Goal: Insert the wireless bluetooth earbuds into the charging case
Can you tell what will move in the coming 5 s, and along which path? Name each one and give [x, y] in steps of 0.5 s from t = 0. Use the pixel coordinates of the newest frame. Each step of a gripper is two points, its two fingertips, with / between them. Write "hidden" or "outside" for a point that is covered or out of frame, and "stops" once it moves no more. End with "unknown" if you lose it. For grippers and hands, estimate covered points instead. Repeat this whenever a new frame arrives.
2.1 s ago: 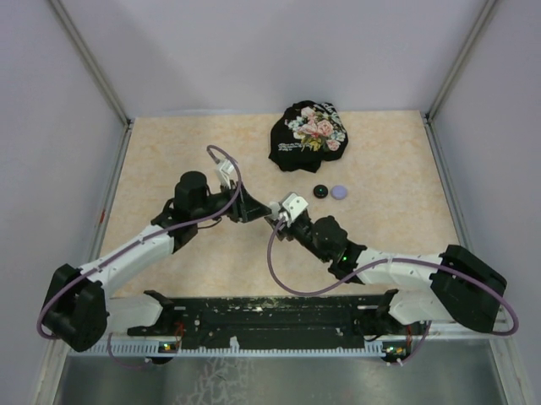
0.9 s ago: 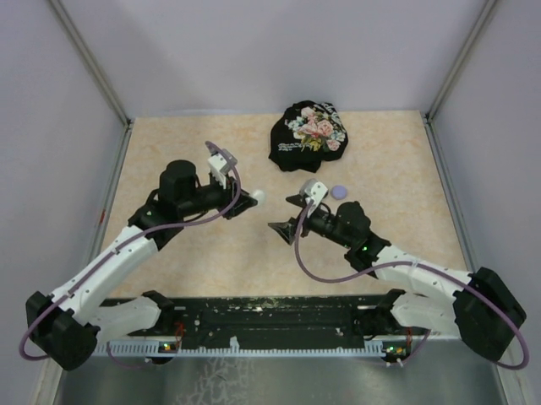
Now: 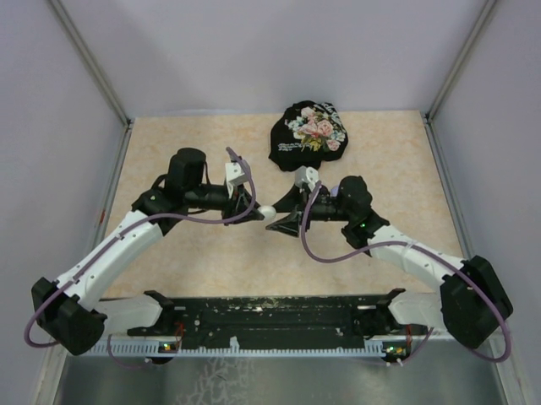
white charging case: [266, 212] [265, 216] [265, 216] [266, 216] [266, 217] [266, 216] [271, 214] [289, 211] [295, 210] stops
robot's left gripper: [263, 211]/[264, 217] [263, 215]/[264, 220] [262, 208]/[264, 219] [264, 206]/[266, 219] [262, 203]/[266, 214] [257, 194]/[262, 204] [242, 185]/[251, 195] [203, 195]/[220, 197] [172, 211]/[189, 206] [161, 213]/[174, 206] [153, 224]/[164, 218]
robot's right gripper: [266, 226]/[267, 211] [265, 222]/[265, 217] [264, 223]/[264, 217] [264, 223]/[264, 217] [265, 221]/[265, 216] [265, 223]/[265, 218] [271, 222]/[272, 217] [287, 218]/[290, 213] [294, 215]/[297, 211] [291, 217]/[295, 213] [291, 220]/[294, 216]

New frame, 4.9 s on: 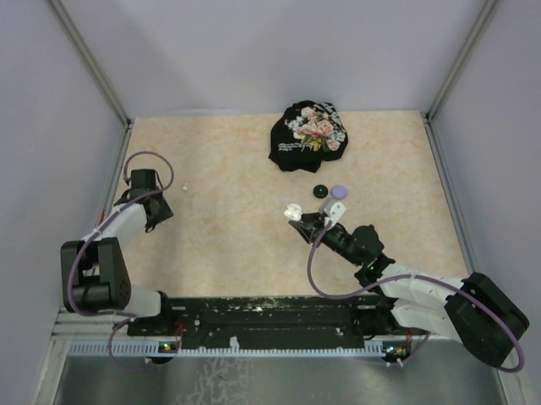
white earbud: hidden hidden [170, 220] [194, 219] hidden hidden [211, 224] [212, 224] [212, 224] [213, 224] hidden
robot's left gripper: [155, 222]/[166, 216] [152, 220]/[162, 215] [161, 220]/[166, 218] [202, 218]/[207, 218] [210, 219]/[221, 222] [203, 222]/[214, 224] [211, 219]/[218, 220] [210, 220]/[215, 221] [209, 221]/[216, 222] [213, 222]/[217, 222] [224, 215]/[227, 215]

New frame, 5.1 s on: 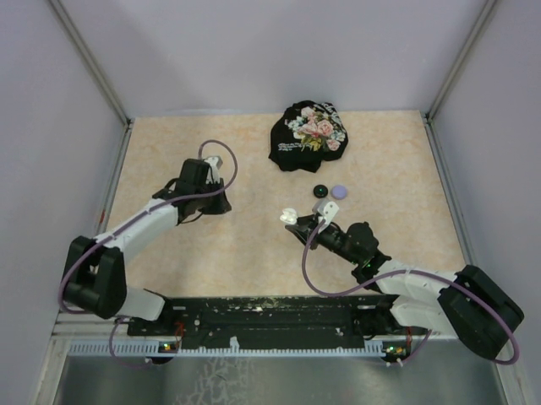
robot's left gripper: [228, 208]/[231, 208] [252, 201]/[254, 202] [283, 206]/[284, 208] [291, 211]/[292, 213] [293, 213]/[295, 215] [290, 215]/[292, 216] [288, 214]/[290, 216] [288, 214]/[290, 216] [286, 213]/[291, 218] [277, 208]/[287, 214] [281, 214]/[288, 217]

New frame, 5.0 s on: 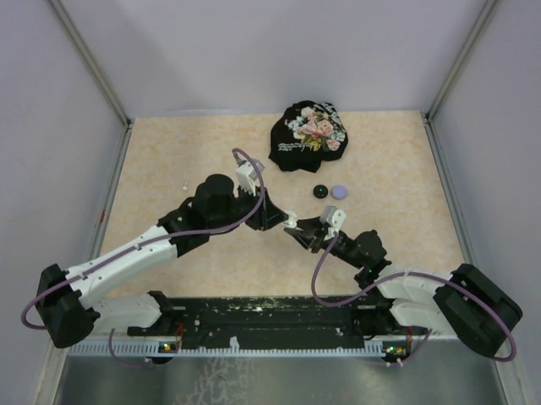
white earbud: [185, 186] [185, 186] [185, 186] [185, 186] [185, 186] [185, 186] [185, 186] hidden hidden [187, 189] [204, 202]
robot's left gripper: [281, 213]/[288, 216] [284, 218]/[287, 220] [287, 220]/[289, 221] [289, 220]/[292, 222] [288, 222]/[291, 225] [264, 204]/[274, 209] [204, 194]/[220, 192] [176, 199]/[189, 193] [178, 187]/[186, 184] [182, 185]/[184, 184] [205, 198]/[206, 198]

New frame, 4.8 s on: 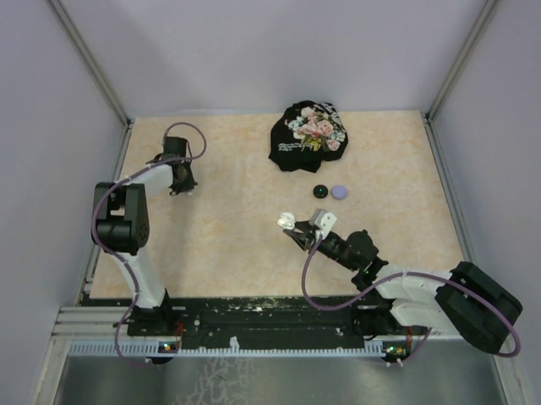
white earbud: [189, 193] [225, 214] hidden hidden hidden hidden hidden hidden [226, 221] stops
robot's left gripper: [189, 189]/[190, 189] [225, 210]/[227, 210] [222, 222]/[232, 225] [210, 221]/[220, 223] [215, 216]/[225, 216] [217, 220]/[227, 221] [212, 221]/[221, 222] [208, 219]/[218, 219] [217, 214]/[227, 213] [222, 216]/[228, 216] [220, 219]/[227, 218]

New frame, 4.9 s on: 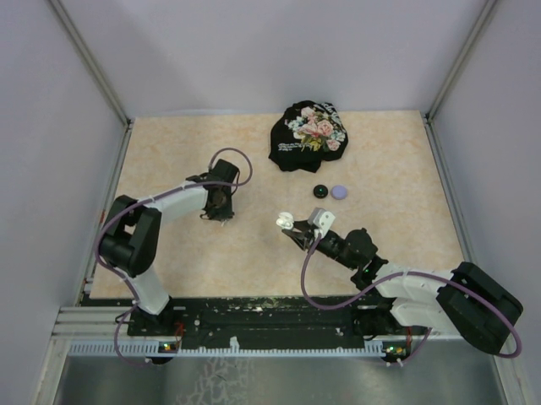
white charging case: [285, 221] [284, 222] [282, 223] [282, 223] [285, 219] [288, 215] stops
robot's left gripper: [220, 219]/[227, 218] [222, 218]/[227, 218] [223, 221]/[227, 221] [237, 210]/[240, 210] [268, 203]/[270, 202] [278, 200]/[280, 199] [285, 200]/[287, 200] [288, 203]/[290, 202] [290, 207]/[293, 207] [283, 209]/[296, 209] [266, 195]/[288, 199]
robot's right gripper: [283, 228]/[286, 223] [282, 228]/[285, 223] [281, 229]/[284, 224] [281, 229]/[284, 224] [283, 224]/[286, 220] [286, 220]/[290, 216] stops

